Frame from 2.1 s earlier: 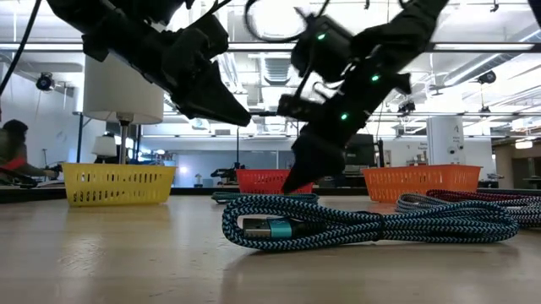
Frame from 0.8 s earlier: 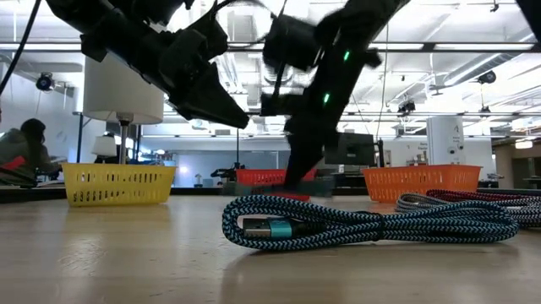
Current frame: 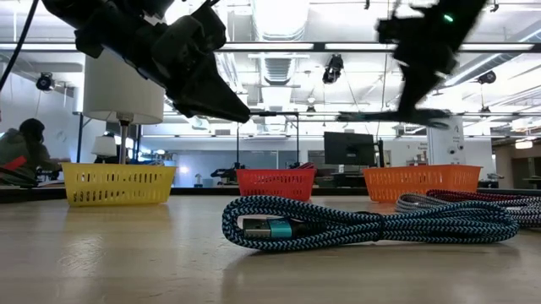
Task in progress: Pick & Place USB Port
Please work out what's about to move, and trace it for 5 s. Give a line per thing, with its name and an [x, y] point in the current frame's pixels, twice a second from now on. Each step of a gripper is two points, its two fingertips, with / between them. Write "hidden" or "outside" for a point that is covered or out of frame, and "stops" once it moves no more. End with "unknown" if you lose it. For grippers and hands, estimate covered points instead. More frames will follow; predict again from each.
blue braided USB cable: [394, 118] [421, 156] [413, 160] [425, 176] [429, 184] [429, 186] [429, 186] hidden hidden hidden [429, 186]
blue braided USB cable: [369, 224] [369, 224] [369, 224] [369, 224] [369, 224] [369, 224] [370, 224] [371, 224] [373, 225] [367, 188] [402, 128]
robot's right gripper: [399, 115]/[399, 115] [434, 163]/[434, 163] [417, 158]/[417, 158] [431, 175]/[431, 174] [420, 166]/[421, 162] [375, 105]/[374, 110] [391, 91]/[374, 108] [416, 146]/[379, 157] [418, 247]/[390, 236] [392, 210]/[391, 210] [404, 124]/[404, 124]

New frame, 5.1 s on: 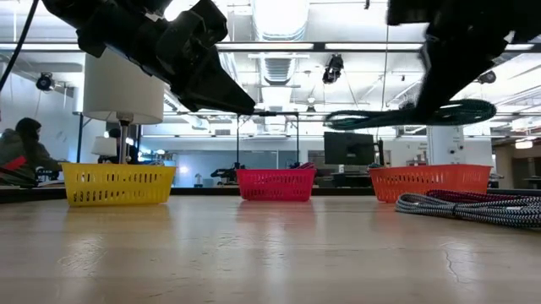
blue braided USB cable: [411, 116] [424, 128] [423, 143] [422, 158] [421, 173] stops
blue braided USB cable: hidden hidden hidden hidden hidden hidden hidden hidden hidden [499, 34] [465, 53]
robot's left gripper: [251, 110]/[252, 107] [252, 109]/[253, 105] [257, 100]/[258, 96] [257, 99]/[258, 96] [258, 100]/[259, 97] [258, 100]/[259, 97] [258, 100]/[259, 97] [258, 101]/[259, 97] [257, 102]/[259, 97] [257, 102]/[259, 97] [270, 79]/[272, 73]
robot's right gripper: [417, 119]/[417, 119] [428, 131]/[428, 131] [429, 154]/[430, 153] [426, 158]/[426, 158] [432, 169]/[433, 167] [410, 141]/[411, 139] [398, 80]/[384, 92] outside/[491, 148] outside outside [409, 39]/[408, 39]

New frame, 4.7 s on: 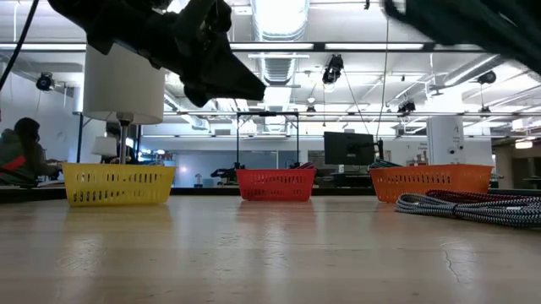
blue braided USB cable: [499, 34] [442, 66] [386, 99] [374, 124] [391, 144] [407, 165] [411, 169] stops
robot's left gripper: [260, 96]/[262, 91] [270, 77]/[272, 72] [273, 71]/[275, 66] [269, 80]/[271, 75] [269, 80]/[271, 76] [269, 80]/[271, 76] [269, 80]/[271, 75] [268, 82]/[270, 78] stops
robot's right gripper: outside [364, 51]/[363, 51] [346, 104]/[346, 104] [398, 134]/[398, 134] [421, 159]/[421, 159] [430, 170]/[431, 167] [406, 140]/[408, 141] [418, 139]/[421, 145] [438, 187]/[440, 189] [468, 203]/[470, 199] [455, 200]/[459, 198]

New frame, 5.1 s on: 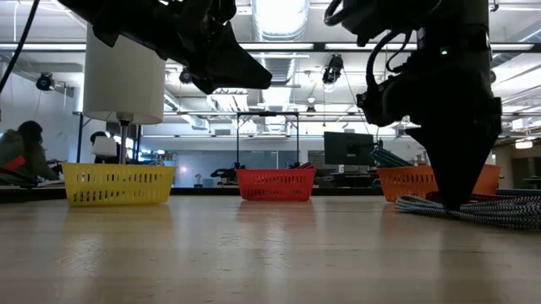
black-and-white braided USB cable: [476, 212] [465, 210] [394, 160] [363, 108] [346, 64] [342, 72] [337, 78] [332, 80] [307, 90] [221, 100] [157, 121]
robot's left gripper: [267, 84]/[268, 80] [267, 84]/[269, 80] [266, 86]/[267, 82] [267, 86]/[268, 81] [308, 86]/[311, 79] [321, 62]/[324, 55] [321, 62]/[324, 55] [323, 61]/[323, 60] [318, 80]/[318, 80] [242, 86]/[242, 85] [166, 101]/[166, 101]
robot's right gripper: [452, 207]/[458, 205] [458, 221]/[462, 218] [387, 160]/[387, 160] [354, 109]/[354, 110] [335, 64]/[335, 65] [335, 82]/[335, 84] [322, 76]/[322, 77] [320, 75]/[321, 77] [320, 69]/[320, 77] [324, 77]/[324, 88] [323, 77]/[324, 88]

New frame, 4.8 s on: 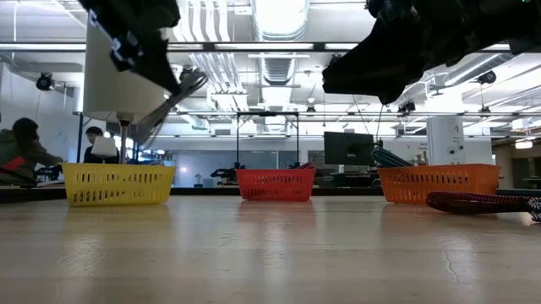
black-and-white braided USB cable: [169, 106] [138, 142] [130, 164] [125, 173] stops
robot's left gripper: [180, 88]/[180, 88] [154, 122]/[154, 122] [141, 150]/[141, 150] [136, 161]/[138, 163] [148, 139]/[154, 141] [196, 108]/[200, 108] [199, 108]/[203, 108] [193, 120]/[196, 120] [191, 123]/[195, 123] [193, 122]/[197, 122] [198, 119]/[202, 118]
robot's right gripper: [323, 78]/[324, 88] [324, 78]/[324, 89] [324, 78]/[324, 89] [324, 79]/[324, 89] [324, 62]/[323, 76] [412, 110]/[413, 125] [537, 121]/outside outside outside outside outside

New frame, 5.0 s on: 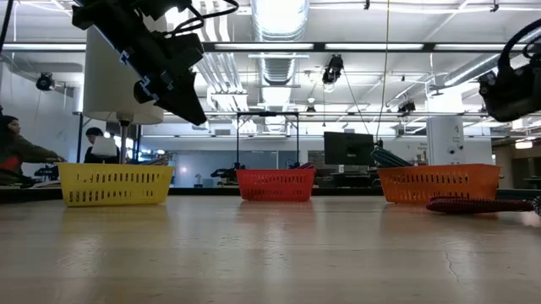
black-and-white braided USB cable: [539, 207] [478, 103] [394, 85] [334, 90] [307, 97] [304, 104] [305, 104] [303, 102] [301, 99] [298, 90] [297, 89]
robot's left gripper: [198, 119]/[202, 118] [206, 112]/[210, 110] [236, 83]/[237, 79] [262, 89]/[263, 82] [285, 100]/[286, 94] [282, 106]/[283, 100] [285, 96]/[286, 90] [286, 95]/[286, 88] [284, 103]/[285, 90] [304, 87]/[306, 71] [305, 84]/[306, 81]
robot's right gripper: outside [442, 98]/[442, 99] [365, 60]/[365, 60] [312, 45]/[312, 46] [275, 61]/[275, 61] [279, 69]/[280, 70] [282, 74]/[282, 75] [280, 68]/[280, 69] [280, 69]/[280, 70] [277, 59]/[277, 60] [276, 56]/[277, 59]

